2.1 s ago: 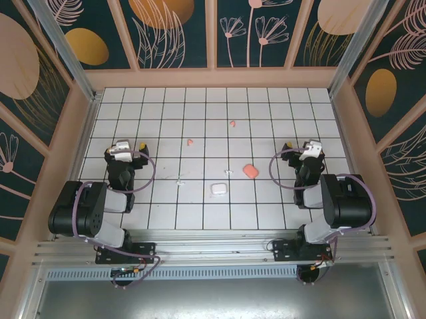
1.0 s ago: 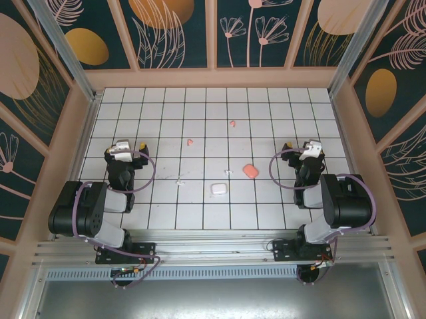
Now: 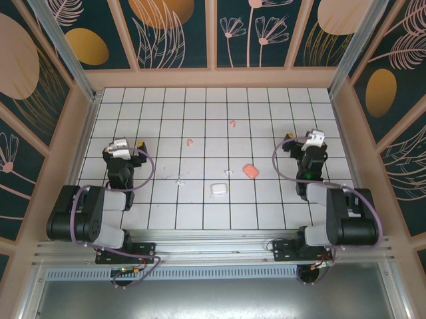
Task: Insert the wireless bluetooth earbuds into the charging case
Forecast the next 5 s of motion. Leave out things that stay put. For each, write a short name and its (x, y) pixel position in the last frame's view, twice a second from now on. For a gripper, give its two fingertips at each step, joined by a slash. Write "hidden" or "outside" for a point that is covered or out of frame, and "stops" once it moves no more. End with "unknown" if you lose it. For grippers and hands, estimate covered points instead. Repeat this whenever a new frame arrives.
white charging case: (219, 189) (219, 189) (219, 189) (219, 189) (219, 189) hidden hidden hidden hidden (232, 152) (232, 151)
robot's left gripper: (114, 145)/(138, 142) (126, 133)/(146, 126) (162, 166)/(181, 161) (168, 174)/(185, 169) (169, 177)/(186, 173) (173, 173)/(189, 172) (185, 160)/(196, 164) (204, 155)/(215, 163) (218, 150)/(225, 157) (222, 147)/(228, 153) (222, 149)/(227, 154)
robot's right gripper: (292, 135)/(315, 140) (244, 138)/(265, 144) (210, 181)/(233, 182) (213, 184)/(235, 184) (212, 190)/(231, 189) (213, 188)/(227, 187) (217, 152)/(230, 157) (223, 151)/(235, 157) (223, 148)/(234, 155) (227, 145)/(236, 154) (228, 143)/(237, 152)

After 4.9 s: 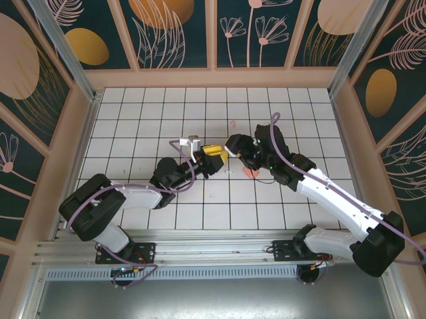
white charging case: (232, 151) (232, 150) hidden (224, 137) (218, 122) (218, 122) (218, 126) (220, 126) (222, 126) (223, 130) (222, 134)
robot's left gripper: (221, 148)/(226, 153) (230, 146)/(234, 149) (233, 145)/(234, 146) (220, 135)/(221, 135) (218, 122)/(219, 122) (219, 121)/(219, 121) (219, 125)/(219, 125) (217, 125)/(216, 124) (209, 126)/(215, 130) (207, 127)/(214, 140) (213, 135)/(217, 146)
robot's right gripper: (228, 143)/(236, 152) (228, 143)/(236, 152) (227, 141)/(238, 152) (236, 128)/(245, 138) (231, 127)/(236, 132) (229, 123)/(232, 127) (223, 124)/(224, 126) (220, 125)/(221, 126) (227, 126)/(229, 126) (229, 128)/(231, 126) (227, 136)/(228, 134)

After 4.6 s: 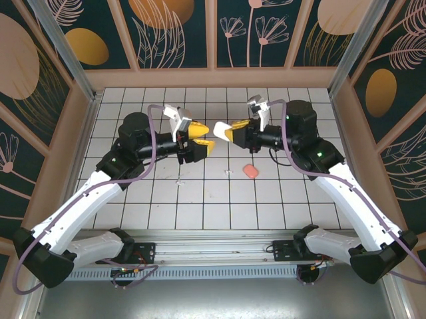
white charging case: (223, 131) (222, 134) (221, 138) (218, 140) (217, 141) (214, 144) (207, 148) (200, 152) (194, 157) (191, 160) (191, 160)
robot's left gripper: (209, 130)/(214, 143) (214, 136)/(217, 146) (209, 131)/(214, 140) (215, 137)/(217, 145) (215, 140)/(216, 143) (212, 144)/(213, 146) (205, 148)/(206, 150) (192, 158)/(194, 160) (189, 163)/(191, 164) stops
robot's right gripper: (228, 131)/(230, 129) (227, 137)/(229, 134) (226, 138)/(227, 135) (222, 140)/(223, 137) (221, 141)/(223, 137) (217, 131)/(224, 125) (220, 126)/(230, 123) (227, 141)/(236, 140) (229, 167)/(234, 166) (232, 170)/(233, 170) (231, 172)/(231, 172)

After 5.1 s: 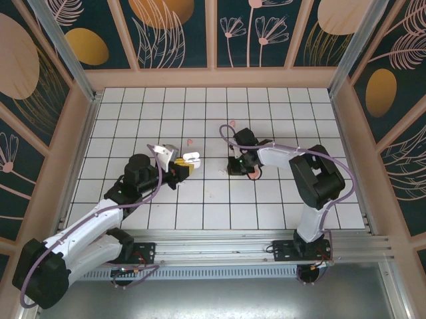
white earbud: (226, 172) hidden hidden hidden hidden hidden hidden hidden (236, 174) stops
robot's right gripper: (230, 173)/(231, 173) (226, 175)/(229, 176) (223, 175)/(229, 177) (223, 170)/(228, 172) (224, 170)/(229, 172) (222, 168)/(226, 170) (223, 166)/(225, 166) (230, 171)/(232, 170) (232, 170)/(237, 168) (236, 160)/(242, 161) (235, 164)/(235, 164)

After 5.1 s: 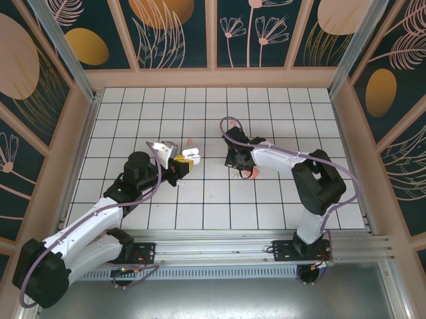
robot's left gripper: (188, 159)/(191, 161) (187, 159)/(190, 161) (187, 159)/(189, 161) (186, 159)/(189, 160) (186, 159)/(189, 160) (186, 159)/(189, 161) (186, 159)/(188, 161) (185, 159)/(188, 161) (185, 159)/(188, 161) (188, 161)/(190, 162) (196, 165)/(198, 167)
robot's right gripper: (236, 163)/(236, 163) (231, 168)/(231, 168) (229, 174)/(229, 174) (236, 166)/(236, 166) (233, 166)/(233, 166) (230, 170)/(230, 170) (229, 171)/(229, 171) (233, 171)/(233, 171) (234, 178)/(234, 178) (237, 175)/(237, 175) (233, 172)/(244, 173)

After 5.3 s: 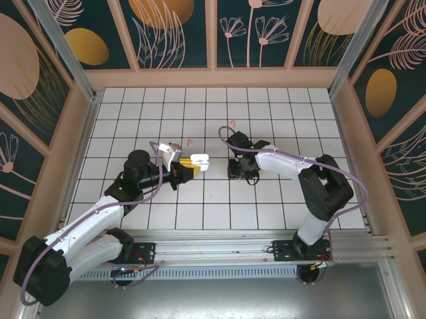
white charging case: (200, 162) (199, 162) (199, 161) (200, 161) (202, 157) (204, 152) stops
robot's left gripper: (196, 164)/(198, 167) (196, 164)/(198, 166) (196, 164)/(198, 166) (196, 164)/(198, 166) (198, 162)/(200, 164) (201, 154)/(203, 156) stops
robot's right gripper: (233, 175)/(241, 175) (233, 177)/(241, 176) (235, 178)/(240, 177) (237, 174)/(240, 173) (230, 151)/(233, 150) (218, 140)/(221, 140) (212, 141)/(215, 140) (211, 146)/(214, 145) (209, 148)/(213, 146) stops

